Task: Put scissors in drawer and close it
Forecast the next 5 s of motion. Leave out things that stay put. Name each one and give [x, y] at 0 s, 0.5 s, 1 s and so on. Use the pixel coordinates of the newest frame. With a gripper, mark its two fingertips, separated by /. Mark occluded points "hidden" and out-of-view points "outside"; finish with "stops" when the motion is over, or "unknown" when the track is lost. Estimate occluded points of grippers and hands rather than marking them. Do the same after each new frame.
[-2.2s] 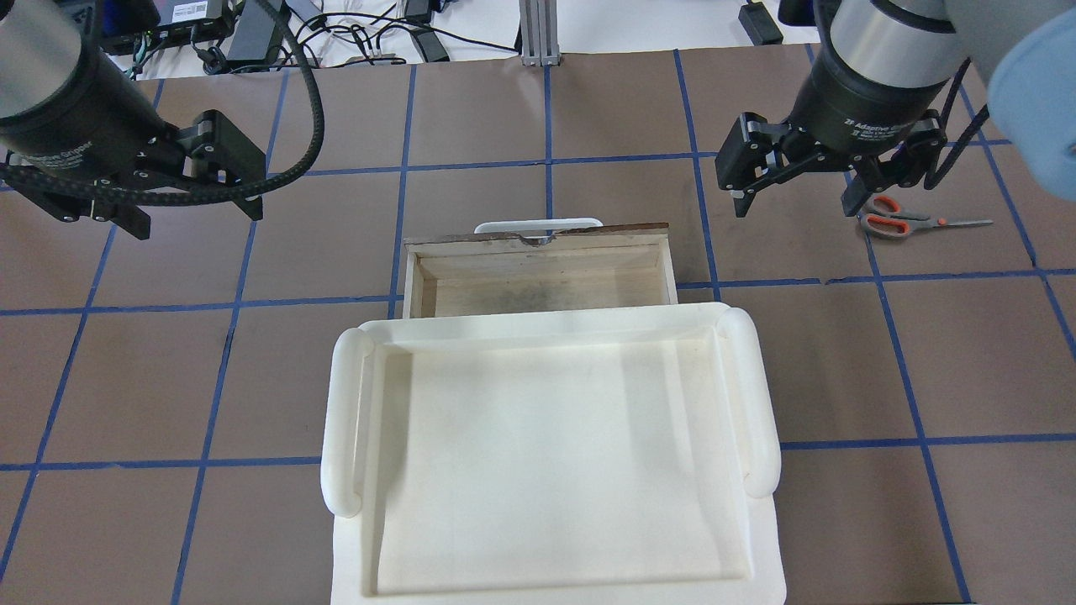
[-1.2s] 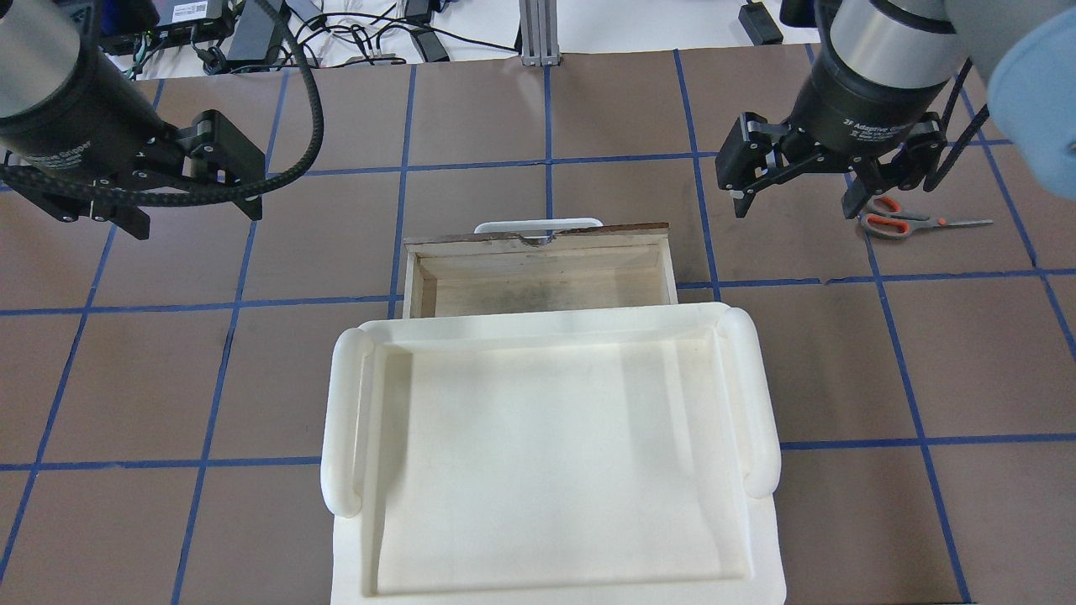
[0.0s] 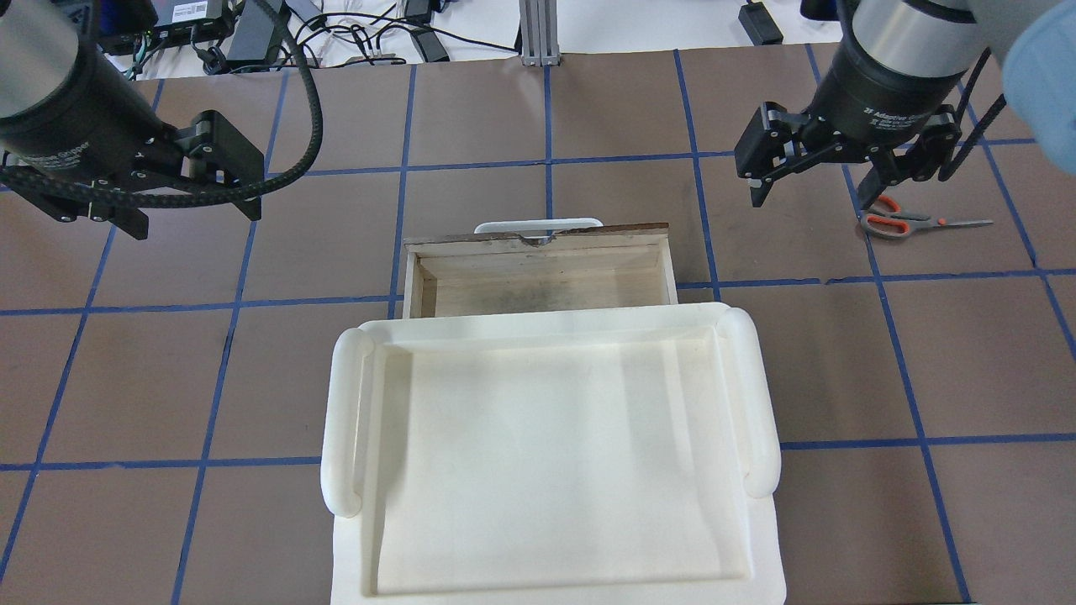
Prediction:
orange and grey scissors: [916, 218] [916, 218] [916, 218] [916, 218] [916, 218] [916, 218] [916, 218] [916, 218] [916, 218] [921, 208] [930, 188]
robot's left gripper: [149, 229]/[254, 211] [149, 229]/[253, 211] [181, 208]/[280, 191] [278, 178]/[365, 166] [401, 171]/[477, 151] [485, 182]/[551, 161] [479, 173]/[547, 158] [379, 156]/[462, 144] [255, 165]/[353, 156] [224, 166]/[323, 156] [210, 162]/[309, 149]
robot's right gripper: [775, 194]/[871, 194] [813, 190]/[895, 172] [866, 181]/[920, 143] [895, 194]/[922, 148] [932, 211]/[939, 162] [941, 226]/[935, 177] [936, 229]/[921, 181] [927, 240]/[910, 194] [923, 240]/[909, 201] [924, 227]/[916, 210] [934, 206]/[926, 189]

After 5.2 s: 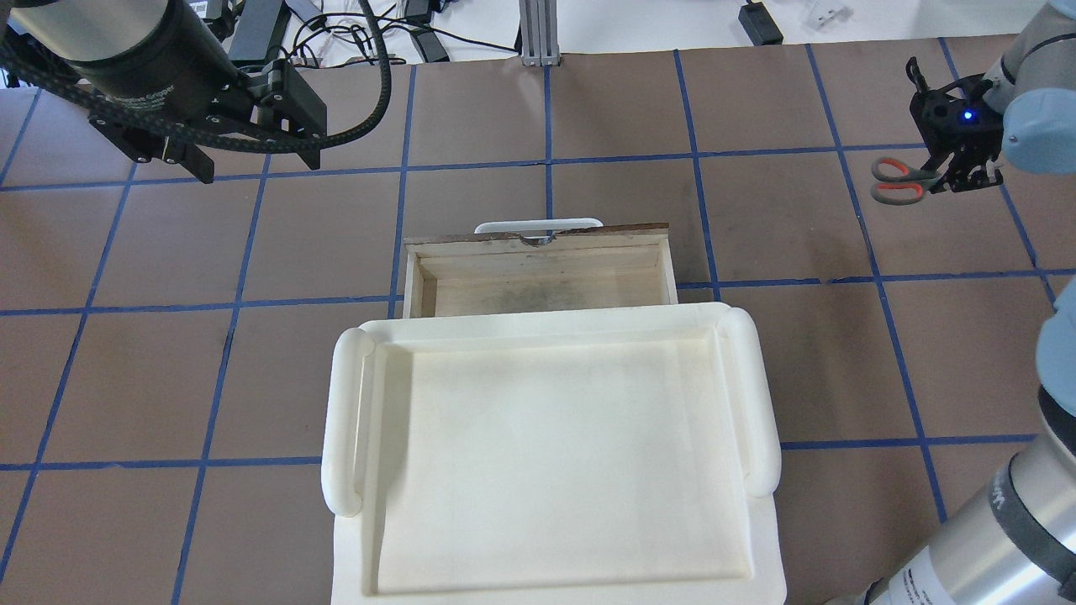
orange and grey scissors: [933, 180] [856, 168] [739, 182] [643, 210] [576, 252] [547, 278] [543, 293] [546, 301] stops
robot's left gripper: [215, 173]/[313, 160] [258, 158]/[354, 143] [284, 137]/[379, 123] [227, 138]/[324, 129] [214, 146]/[312, 136] [218, 150]/[315, 139] [219, 165]/[316, 154] [215, 168]/[313, 157] [261, 177]/[350, 164] [370, 174]/[445, 159] [447, 177]/[514, 162]
robot's right gripper: [935, 190]/[927, 173] [872, 165]/[865, 146] [747, 185]/[744, 163] [642, 229]/[640, 206] [586, 270]/[583, 247] [552, 298]/[550, 276] [550, 305]/[547, 281] [552, 295]/[553, 235] [615, 218]/[662, 161] [680, 177]/[756, 143] [726, 175]/[809, 154]

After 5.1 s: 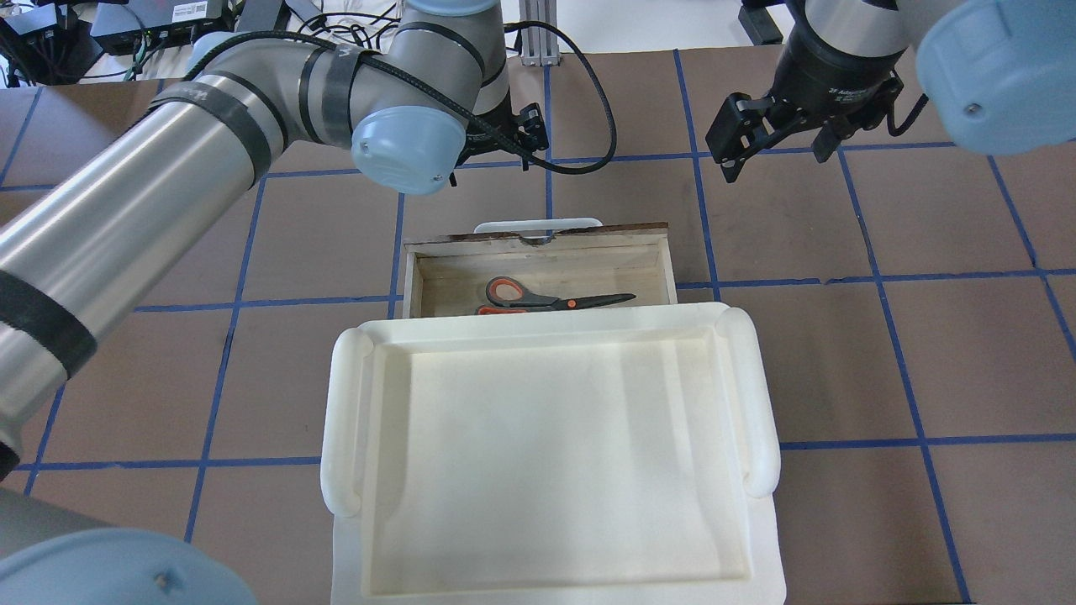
wooden drawer with white handle: [540, 279] [540, 279] [540, 279] [540, 281] [540, 287] [540, 293] [540, 305] [542, 337] [543, 358] hidden hidden
robot's left gripper: [454, 177]/[519, 163] [493, 186]/[553, 170] [506, 202]/[564, 188] [523, 223]/[582, 216] [522, 240]/[582, 235] [519, 242]/[581, 238] [516, 262]/[580, 258] [504, 301]/[569, 298] [504, 320]/[570, 318] [503, 334]/[570, 333] [500, 325]/[567, 323]
robot's right gripper: [729, 174]/[813, 156] [746, 168]/[834, 157] [759, 185]/[852, 178] [774, 180]/[875, 192] [766, 181]/[867, 191] stops

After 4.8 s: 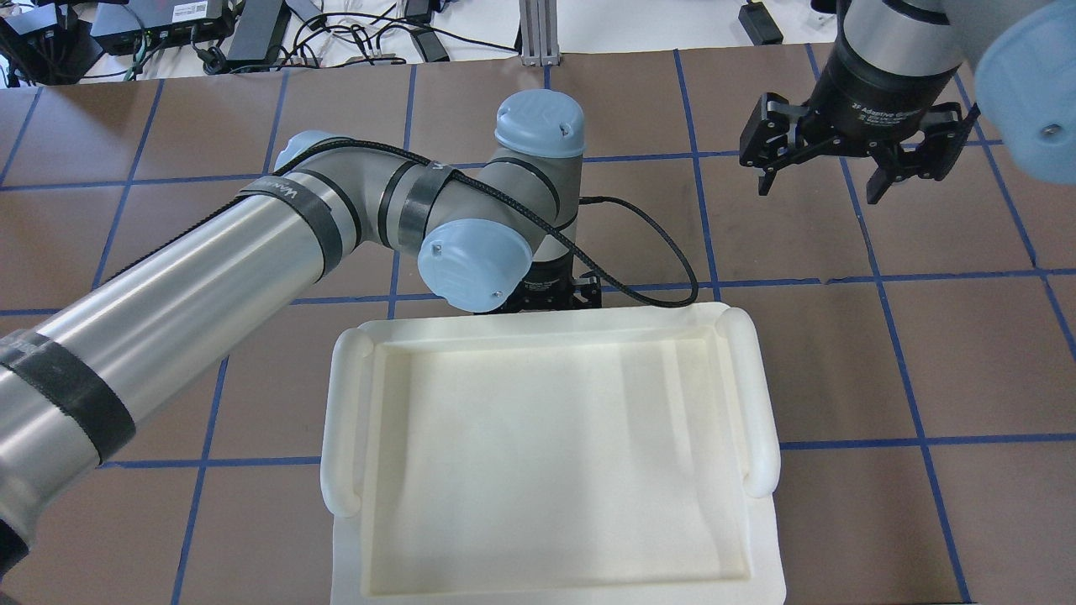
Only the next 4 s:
robot's left gripper: [502, 333]/[569, 332] [496, 295]/[563, 291] [443, 245]/[518, 242] [398, 208]/[487, 203] [361, 183]/[456, 177] [245, 177]/[344, 165] [214, 189]/[314, 174] stops

